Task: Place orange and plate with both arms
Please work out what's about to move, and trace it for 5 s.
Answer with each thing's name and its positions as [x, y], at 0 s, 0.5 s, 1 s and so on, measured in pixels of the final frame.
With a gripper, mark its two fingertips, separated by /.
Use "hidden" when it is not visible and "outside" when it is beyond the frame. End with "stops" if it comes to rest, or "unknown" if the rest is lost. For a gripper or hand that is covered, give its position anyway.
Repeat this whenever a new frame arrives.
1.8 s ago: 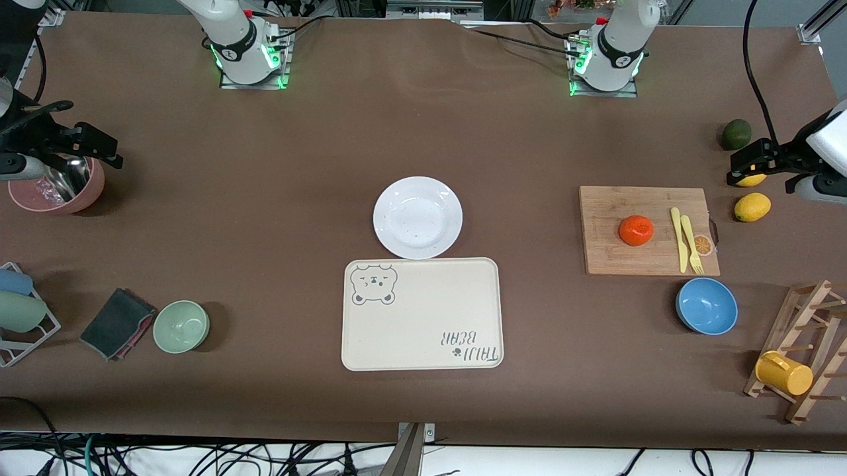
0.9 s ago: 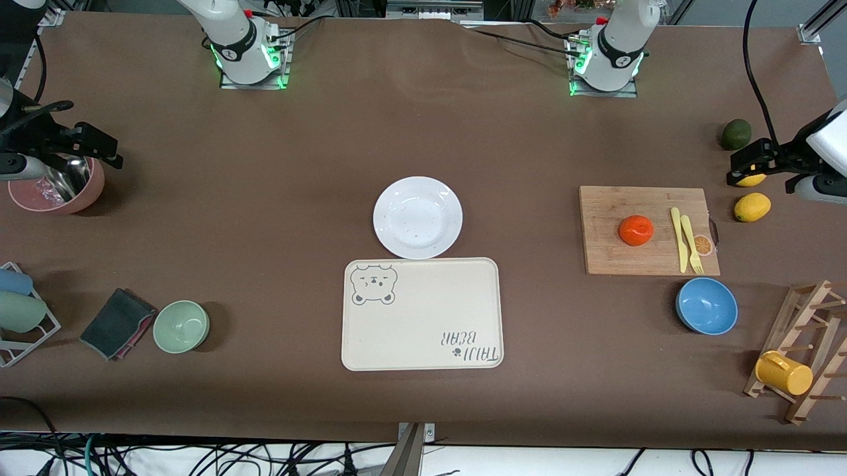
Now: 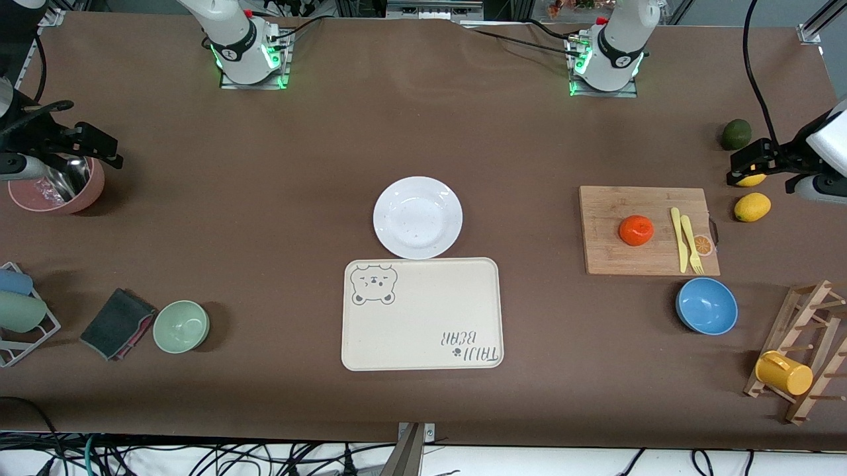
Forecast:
robot's left gripper: [730, 179]/[785, 187] [730, 179]/[785, 187] [731, 180]/[785, 187] [730, 180]/[784, 188] [714, 193]/[764, 201] [686, 219]/[730, 226] [654, 237]/[692, 243] [641, 240]/[677, 246] [634, 236]/[668, 241] [628, 232]/[662, 235] [626, 230]/[659, 233]

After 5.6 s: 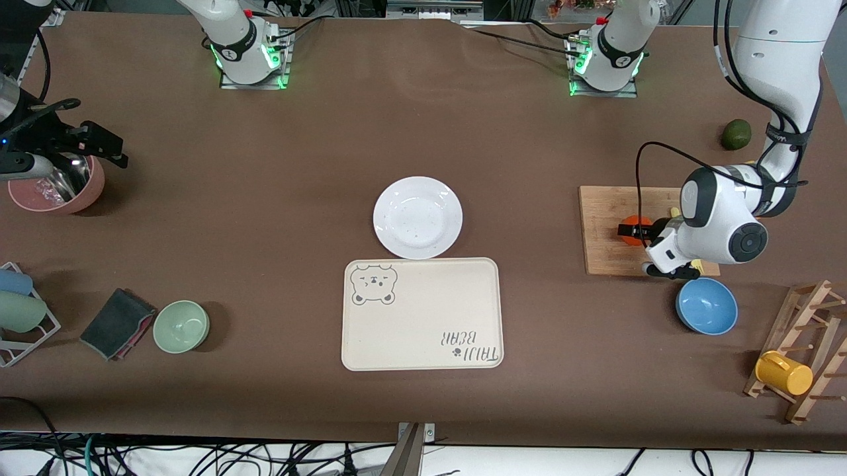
orange: [637, 230] [623, 234] [610, 238] [550, 226] hidden hidden [413, 208] stops
robot's left gripper: [621, 230]/[652, 233] [623, 230]/[648, 233] [614, 239]/[639, 243] [537, 228]/[563, 233] [458, 207]/[485, 208] [405, 194]/[431, 191] [401, 207]/[427, 202] [400, 223]/[433, 215] [476, 251]/[511, 248] [586, 278]/[622, 273] [651, 275]/[689, 265]
robot's right gripper: [73, 167]/[123, 163] [73, 167]/[124, 163] [74, 166]/[125, 162] [75, 165]/[125, 161] [83, 162]/[133, 157] [87, 159]/[137, 154] [93, 158]/[143, 153] [125, 156]/[174, 147] [210, 150]/[247, 137] [286, 186]/[311, 182] [342, 213]/[360, 207]

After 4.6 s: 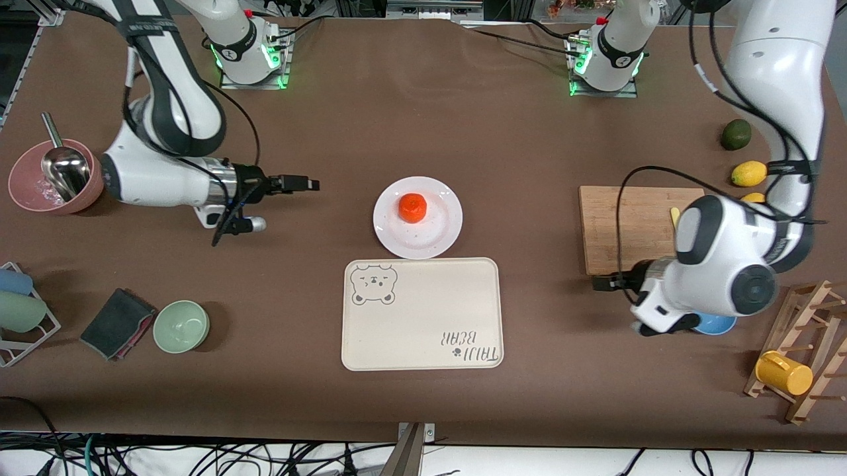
orange: [413, 208] [413, 208] [413, 208] [415, 208] [417, 208] [422, 211] [427, 231] [428, 262] [423, 306] [417, 309] [411, 313]
white plate: [418, 217] [418, 217] [419, 217] [421, 217] [423, 217] [426, 220] [429, 237] [425, 267] [412, 310] [405, 313] [398, 316]
robot's left gripper: [594, 279]/[630, 273] [654, 273]/[693, 263] [685, 261]/[727, 254] [703, 247]/[749, 246] [700, 211]/[749, 212] [726, 180]/[782, 181] [710, 175]/[764, 178] [723, 180]/[776, 180] stops
robot's right gripper: [292, 189]/[316, 185] [346, 215]/[363, 209] [363, 222]/[379, 215] [372, 223]/[389, 217] [385, 225]/[398, 221] [395, 225]/[396, 224] [396, 234]/[397, 234] [392, 269]/[393, 269] [375, 310]/[376, 310] [363, 314]/[367, 314] [338, 312]/[362, 307]

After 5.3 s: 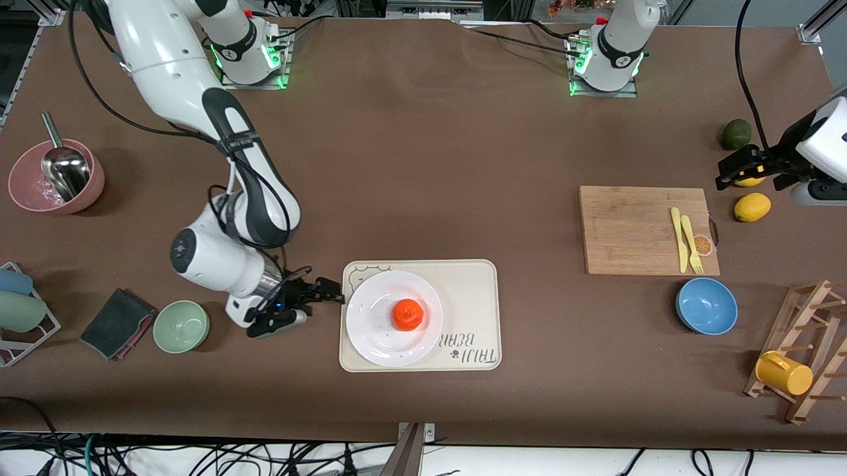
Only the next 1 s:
robot's right gripper: [309, 312]/[339, 300] [205, 279]/[244, 265] [124, 195]/[173, 184]

